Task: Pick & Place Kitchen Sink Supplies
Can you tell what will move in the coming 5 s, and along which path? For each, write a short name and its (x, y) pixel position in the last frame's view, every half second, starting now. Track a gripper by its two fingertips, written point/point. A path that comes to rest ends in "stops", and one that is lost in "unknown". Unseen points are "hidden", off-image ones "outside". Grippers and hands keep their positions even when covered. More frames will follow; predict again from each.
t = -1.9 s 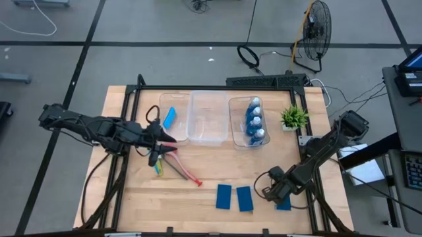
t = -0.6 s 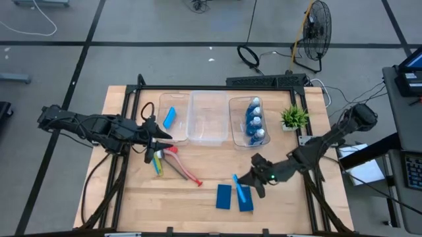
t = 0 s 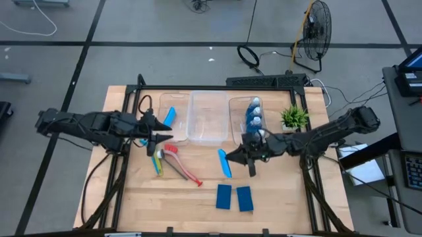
blue sponge: (225, 163) (220, 146) (218, 134) (210, 132) (203, 129) (200, 131) (198, 133) (196, 133) (193, 133) (181, 127) (171, 124)
robot's left gripper: (173, 129)/(173, 136) (172, 119)/(173, 125) (176, 123)/(176, 128) (180, 129)/(178, 135) (188, 130)/(184, 136) (197, 131)/(193, 137) (201, 131)/(197, 136) (198, 138)/(198, 138) (195, 134)/(195, 134) (183, 126)/(182, 127) (173, 124)/(173, 124)
robot's right gripper: (225, 158)/(225, 158) (222, 141)/(222, 141) (222, 128)/(222, 128) (208, 130)/(208, 130) (208, 125)/(208, 125) (207, 125)/(207, 125) (205, 127)/(205, 127) (204, 127)/(204, 127) (205, 129)/(203, 123) (209, 129)/(208, 122) (218, 135)/(216, 128)

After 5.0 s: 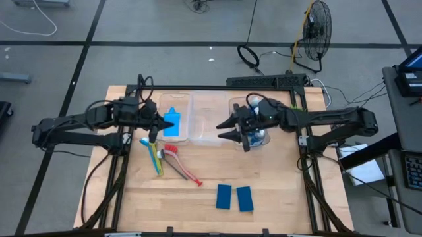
robot's right gripper: (218, 135)/(216, 128) (233, 132)/(233, 125) (256, 133)/(254, 127) (278, 136)/(272, 130) (270, 138)/(266, 133) (264, 140)/(261, 134) (263, 141)/(260, 134) (263, 141)/(260, 135) (263, 140)/(261, 134) (263, 140)/(260, 134) (261, 143)/(258, 137)

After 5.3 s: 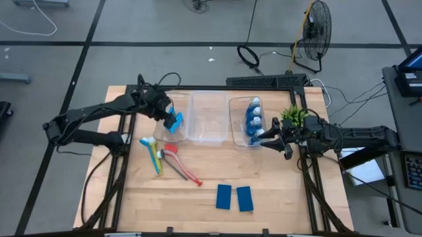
robot's left gripper: (171, 116)/(177, 120) (169, 115)/(173, 121) (173, 117)/(170, 123) (171, 122)/(171, 123) (169, 127)/(169, 127) (162, 127)/(162, 127) (161, 126)/(161, 126) (159, 122)/(163, 127) (157, 119)/(164, 126) stops
robot's right gripper: (260, 144)/(258, 137) (262, 141)/(259, 134) (263, 140)/(260, 134) (263, 139)/(260, 133) (261, 139)/(259, 134) (255, 153)/(253, 149) (251, 170)/(250, 166) (253, 190)/(253, 186) (256, 196)/(257, 193) (252, 195)/(255, 191) (248, 201)/(253, 196)

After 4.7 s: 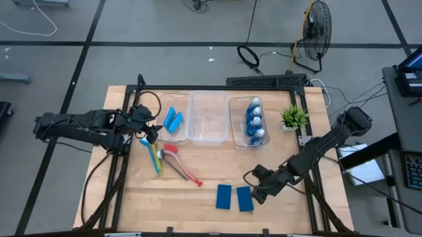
robot's right gripper: (251, 196)/(255, 191) (248, 201)/(254, 196) (251, 198)/(257, 195) (253, 193)/(255, 192) (255, 193)/(255, 193) (254, 190)/(254, 190) (250, 192)/(251, 191) (246, 206)/(248, 199) (250, 209)/(252, 202) (253, 201)/(256, 194) (254, 195)/(257, 189)

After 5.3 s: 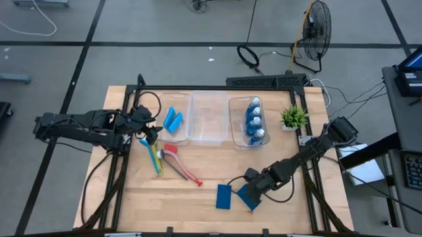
blue sponge: (249, 197) (250, 196) (254, 192) (258, 186) (260, 183) (258, 185) (258, 186) (258, 187) (258, 188) (256, 183) (244, 170)
robot's left gripper: (157, 120)/(164, 128) (157, 120)/(164, 128) (157, 120)/(164, 128) (162, 121)/(167, 129) (165, 123)/(170, 130) (165, 123)/(170, 130) (166, 122)/(170, 130) (166, 122)/(170, 130) (166, 122)/(170, 129) (166, 122)/(171, 130) (172, 126)/(174, 134)
robot's right gripper: (261, 188)/(265, 182) (264, 186)/(266, 183) (266, 186)/(266, 186) (267, 180)/(267, 180) (264, 179)/(264, 179) (262, 182)/(262, 182) (261, 185)/(263, 183) (260, 186)/(267, 181) (268, 183)/(269, 183) (260, 183)/(260, 183) (248, 174)/(248, 174)

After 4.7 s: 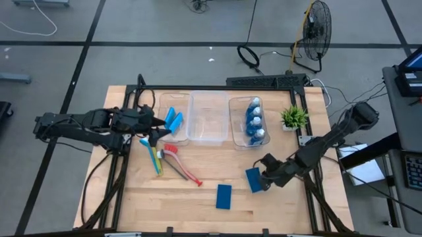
blue sponge: (255, 180) (237, 164) (230, 134) (222, 130) (221, 129) (221, 130) (218, 131) (215, 132) (198, 123) (176, 111) (174, 115)
robot's left gripper: (168, 123)/(172, 131) (181, 129)/(181, 138) (203, 133)/(202, 142) (210, 131)/(209, 140) (211, 128)/(212, 136) (221, 131)/(221, 139) (221, 133)/(222, 136) (220, 137)/(220, 137) (196, 124)/(197, 124) (175, 112)/(175, 112) (173, 118)/(173, 118)
robot's right gripper: (257, 179)/(257, 179) (240, 164)/(240, 164) (233, 136)/(233, 136) (225, 129)/(225, 129) (223, 131)/(223, 131) (223, 131)/(223, 131) (223, 132)/(223, 132) (222, 134)/(223, 133) (221, 138)/(223, 133) stops

